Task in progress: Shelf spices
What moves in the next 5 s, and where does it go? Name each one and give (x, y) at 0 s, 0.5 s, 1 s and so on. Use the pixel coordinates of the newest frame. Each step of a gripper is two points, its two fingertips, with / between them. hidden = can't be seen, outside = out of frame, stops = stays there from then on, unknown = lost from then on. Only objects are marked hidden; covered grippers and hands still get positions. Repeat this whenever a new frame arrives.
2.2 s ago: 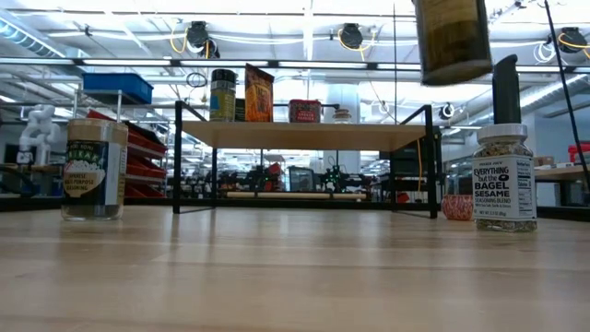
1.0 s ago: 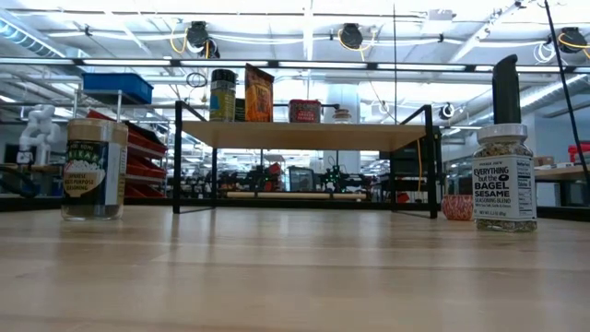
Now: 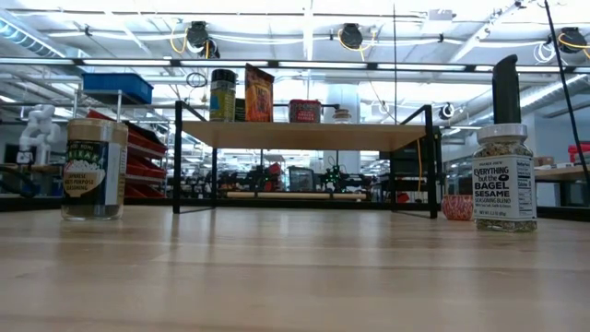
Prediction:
yellow-lidded onion seasoning can: hidden hidden hidden (266, 0) (257, 2) (247, 2) (242, 3) (243, 3) (244, 3) (245, 4) (325, 6)
robot's left gripper: outside outside outside outside (273, 2)/outside (263, 6)/outside (256, 14)/(252, 9) (256, 15)/(252, 11) (254, 17)/(249, 13) (254, 13)/(248, 7) (232, 1)/outside

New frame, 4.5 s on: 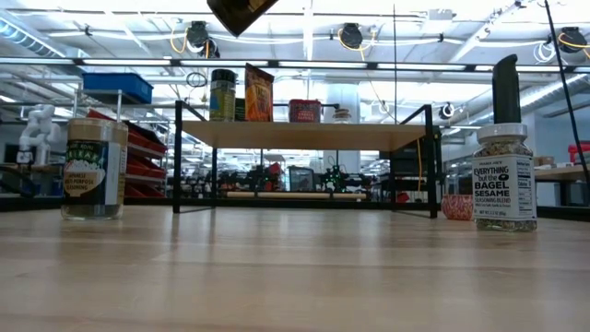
yellow-lidded onion seasoning can: (245, 4) (325, 6) (405, 8) (479, 12) (549, 17) (581, 56) (588, 120) (570, 147) (559, 138) (551, 120) (490, 61)
white-lidded bagel seasoning jar: (504, 178) (504, 178) (504, 178) (504, 178) (504, 178) (504, 178) (504, 178) (504, 178) (498, 178) (490, 179) (487, 179)
robot's left gripper: (254, 13)/(248, 7) (232, 1)/outside outside outside outside outside outside outside outside outside outside
robot's right gripper: outside outside outside outside outside outside/(578, 13) outside outside/(538, 154) (560, 139)/(505, 140) outside/(532, 134) (518, 41)/(466, 54)

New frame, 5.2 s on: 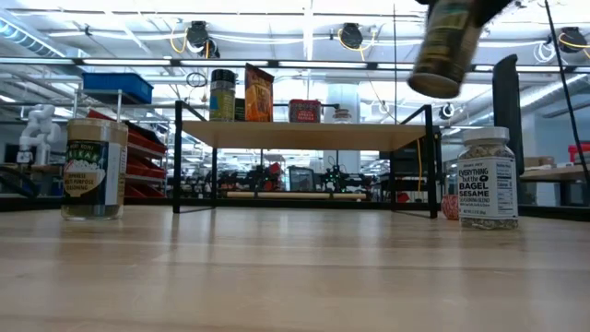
yellow-lidded onion seasoning can: (446, 42) (440, 71) (477, 65) (524, 101) (571, 136) (559, 138) (558, 151) (558, 153) (558, 153) (571, 168) (573, 172)
robot's right gripper: (471, 27)/(431, 36) (456, 67)/(423, 71) (494, 59)/(462, 69) (573, 29)/(518, 52) outside/(532, 136) (584, 135)/(523, 139) (584, 146)/(522, 149) (584, 149)/(523, 151) (581, 149)/(521, 151) outside/(534, 168) outside/(521, 168)

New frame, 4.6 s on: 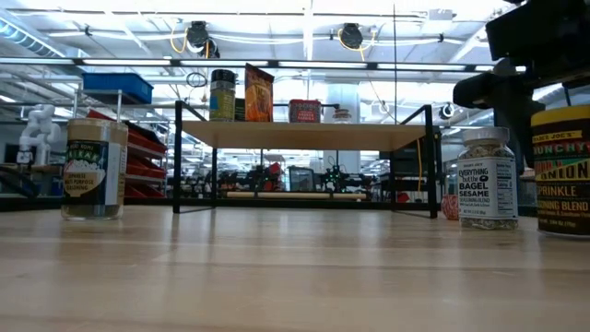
small glass jar with orange label: (342, 123) (342, 123) (342, 123) (342, 123) (342, 123) (342, 123) (342, 123) (342, 123) (342, 123) (345, 115) (348, 107)
robot's left gripper: outside outside outside outside outside outside outside outside outside outside (224, 3)/(240, 2)
robot's right gripper: outside/(537, 168) outside/(522, 168) (587, 107)/(510, 123) outside/(398, 10) (371, 21)/(366, 30) (350, 77)/(349, 83) (342, 103)/(340, 110) (342, 114)/(340, 120) (340, 115)/(338, 120) (341, 116)/(340, 120) (347, 96)/(344, 101)

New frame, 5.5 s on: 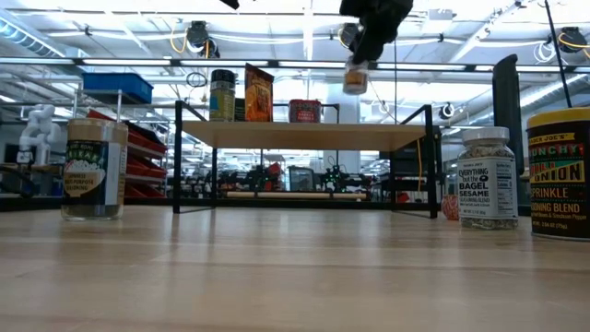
small glass jar with orange label: (356, 76) (382, 29) (394, 18) (406, 8) (417, 2) (425, 10) (432, 19) (471, 23) (493, 23) (485, 93) (501, 145)
robot's left gripper: (240, 7)/outside (248, 3)/outside outside outside outside outside outside outside outside outside outside
robot's right gripper: (355, 63)/(350, 71) (382, 11)/(373, 26) outside outside outside outside/(406, 4) outside/(414, 17) outside/(476, 12) outside/(486, 10) (462, 86)/(479, 87) (478, 142)/(495, 131)

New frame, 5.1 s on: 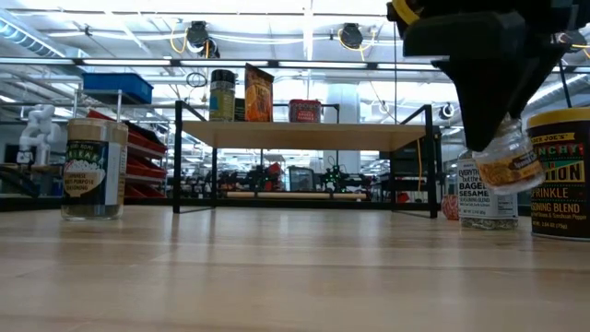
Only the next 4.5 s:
small glass jar with orange label: (506, 153) (503, 88) (500, 36) hidden hidden hidden hidden hidden hidden hidden
robot's right gripper: (478, 146)/(496, 134) (462, 135)/(478, 125) outside/(505, 2) (553, 13)/(556, 25) (580, 133)/outside (576, 160)/outside (582, 184)/outside (582, 187)/outside (577, 170)/outside (528, 73)/(539, 91)

